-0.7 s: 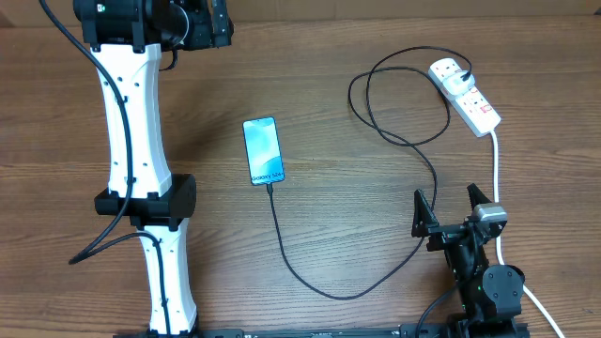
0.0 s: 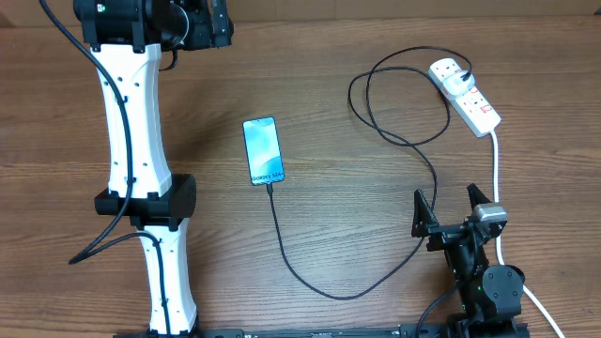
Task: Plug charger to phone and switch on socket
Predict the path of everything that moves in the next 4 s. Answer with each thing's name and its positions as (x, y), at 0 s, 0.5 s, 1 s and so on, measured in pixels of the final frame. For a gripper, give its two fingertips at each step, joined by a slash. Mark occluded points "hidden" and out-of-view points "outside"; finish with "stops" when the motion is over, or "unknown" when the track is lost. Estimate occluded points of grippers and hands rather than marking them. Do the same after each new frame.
robot's left gripper: (176, 40)/(227, 30) (162, 29)/(216, 21) (166, 81)/(222, 92) (169, 158)/(224, 174) (167, 185)/(221, 195) (167, 194)/(219, 202) stops

